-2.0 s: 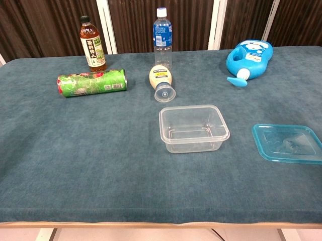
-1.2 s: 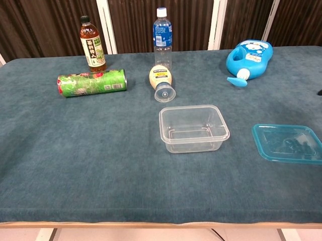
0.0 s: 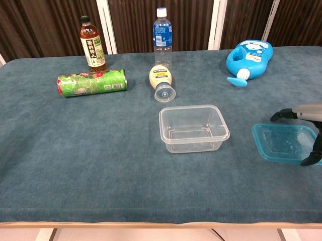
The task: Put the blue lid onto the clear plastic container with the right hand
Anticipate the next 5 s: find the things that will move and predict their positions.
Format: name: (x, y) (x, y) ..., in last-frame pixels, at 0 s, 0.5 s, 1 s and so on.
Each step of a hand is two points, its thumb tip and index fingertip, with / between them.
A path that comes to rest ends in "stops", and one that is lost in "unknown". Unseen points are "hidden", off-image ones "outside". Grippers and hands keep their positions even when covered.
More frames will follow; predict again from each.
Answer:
blue plastic lid: (288, 144) (289, 142) (282, 121) (245, 84) (216, 102) (207, 113) (201, 116) (197, 119) stops
right robot hand: (301, 165)/(271, 120) (300, 165)/(273, 123) (293, 144)/(265, 100) (254, 110)/(230, 61) (226, 126)/(202, 81) (216, 137)/(193, 93) (209, 139)/(188, 95) (205, 141)/(184, 98) (207, 142)/(187, 98) (207, 141)/(187, 98) (204, 141)/(186, 98)

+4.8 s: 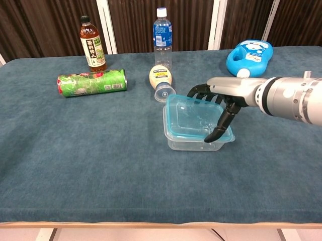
right robot hand: (205, 141)/(187, 97) (203, 142)/(185, 99) (202, 144)/(184, 102) (203, 148)/(183, 105) (211, 149)/(186, 104) (222, 144)/(187, 96) (220, 153)/(185, 115) (211, 153)/(182, 120) (206, 154)/(181, 123) (205, 155)/(180, 125) (206, 157)/(181, 127)

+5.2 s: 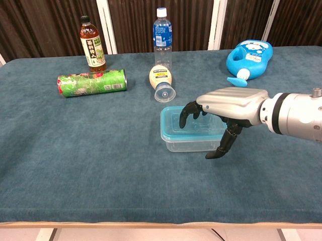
right robot hand: (206, 158)/(181, 128) (205, 155)/(180, 124) (202, 152)/(176, 120) (196, 158)/(169, 124) (192, 162)/(164, 127) (189, 167)/(159, 131) (188, 170)/(158, 134) (190, 171)/(159, 136) (191, 173)/(160, 137) stops

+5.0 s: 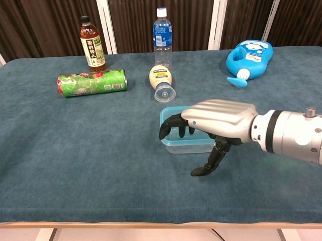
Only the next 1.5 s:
right robot hand: (191, 175)/(160, 139) (195, 161)/(164, 124) (259, 126)/(216, 69) outside

